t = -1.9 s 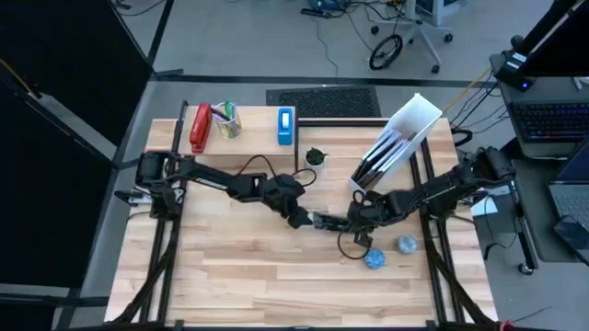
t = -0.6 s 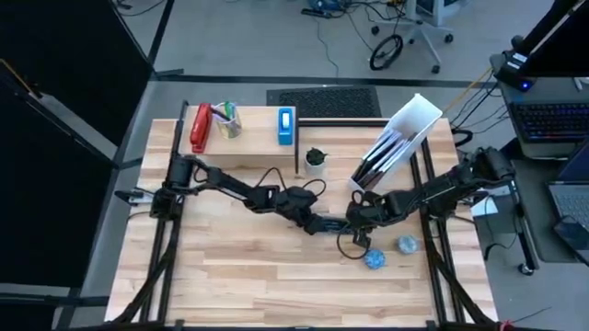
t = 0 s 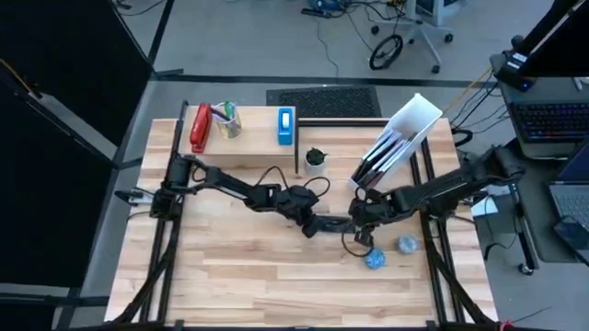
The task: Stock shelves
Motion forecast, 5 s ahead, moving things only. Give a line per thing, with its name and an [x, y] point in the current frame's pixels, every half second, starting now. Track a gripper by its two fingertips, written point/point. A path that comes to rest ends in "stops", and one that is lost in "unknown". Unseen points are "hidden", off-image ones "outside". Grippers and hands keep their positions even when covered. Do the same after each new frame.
pack of black pens: [332, 224] [321, 200] [286, 140] [249, 111] [221, 89] [232, 104] [257, 137] [282, 168] [286, 165] [286, 144] [288, 108]
left gripper: [328, 227]/[328, 220] [315, 204]/[315, 198] [281, 145]/[280, 140] [248, 116]/[247, 111] [224, 94]/[221, 89] [231, 108]/[230, 102] [251, 139]/[251, 134] [276, 168]/[278, 162] [281, 166]/[283, 159] [270, 141]/[272, 130] [263, 103]/[262, 87]
right gripper: [349, 227]/[349, 222] [354, 211]/[354, 208] [353, 206]/[353, 202] [349, 186]/[349, 182] [344, 169]/[344, 165] [336, 167]/[336, 164] [327, 163]/[328, 157] [310, 168]/[310, 155] [296, 172]/[298, 162] [297, 157]/[298, 150] [296, 126]/[297, 121]

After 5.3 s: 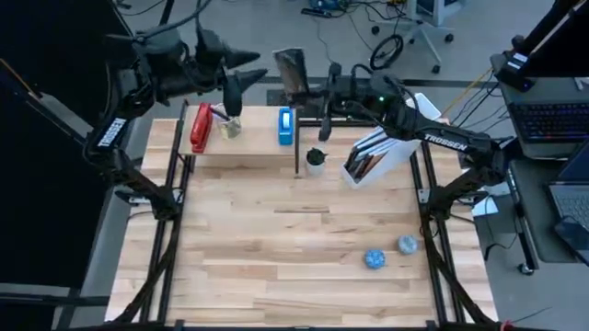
pack of black pens: [293, 77] [297, 77] [295, 82] [292, 81] [288, 75] [246, 60] [231, 64] [225, 74] [225, 82] stops
left gripper: [268, 71]/[260, 55] [295, 76]/[290, 59] [299, 77]/[294, 61] [298, 72]/[294, 61] [292, 64]/[290, 58] [255, 48]/[253, 42] [242, 52]/[241, 46] [237, 61]/[237, 56] [239, 70]/[239, 64] stops
right gripper: [293, 97]/[294, 92] [293, 97]/[294, 93] [291, 101]/[292, 97] [292, 103]/[294, 95] [296, 102]/[298, 90] [312, 102]/[310, 87] [316, 105]/[314, 90] [316, 108]/[314, 94] stops

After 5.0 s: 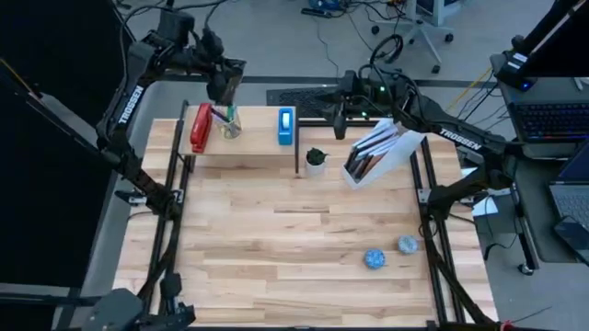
pack of black pens: [229, 85] [232, 90] [234, 95] [237, 97] [235, 100] stops
left gripper: [242, 72]/[242, 66] [244, 78]/[245, 73] [246, 85]/[248, 80] [248, 88]/[250, 83] [246, 93]/[248, 87] [244, 92]/[246, 86] [243, 97]/[245, 92] [241, 103]/[244, 97] [239, 94]/[242, 89] stops

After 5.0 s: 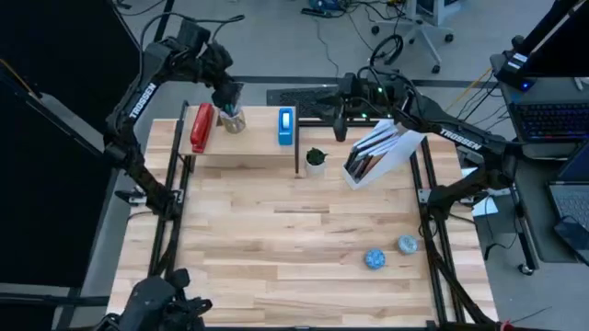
left gripper: [237, 91]/[239, 85] [237, 83]/[238, 77] [242, 82]/[244, 76] [245, 86]/[246, 81] [245, 91]/[246, 85] [244, 95]/[245, 86] [242, 91]/[241, 79] [235, 79]/[231, 65] [239, 88]/[234, 74] [258, 129]/[257, 115] [273, 164]/[275, 149]
right gripper: [317, 114]/[316, 100] [317, 114]/[316, 100] [317, 114]/[316, 100] [317, 113]/[316, 100] [317, 113]/[316, 99] [317, 113]/[316, 99] [317, 113]/[316, 99] [317, 114]/[316, 100] [322, 130]/[321, 116] [333, 170]/[331, 155] [347, 211]/[343, 197]

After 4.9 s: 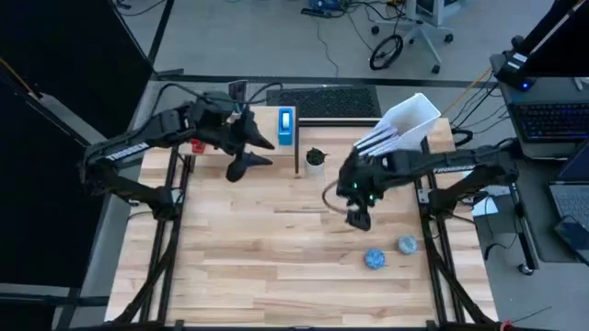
right gripper: [342, 201]/[340, 187] [366, 252]/[359, 237] [368, 258]/[358, 242] [367, 260]/[358, 244] [374, 264]/[365, 247] [377, 266]/[369, 248] [377, 266]/[368, 249] [365, 252]/[357, 237] [329, 220]/[325, 203] [302, 195]/[301, 179] [295, 191]/[296, 174]

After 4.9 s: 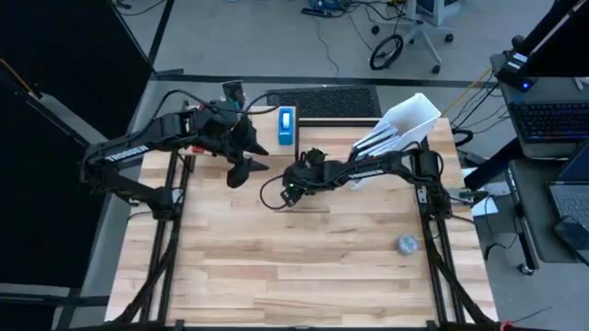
right gripper: [295, 190]/[295, 174] [294, 192]/[296, 176] [294, 192]/[296, 176] [297, 194]/[300, 172] [314, 194]/[315, 173] [357, 231]/[351, 211] [390, 248]/[380, 230] [407, 253]/[392, 237] [412, 253]/[398, 238] stops

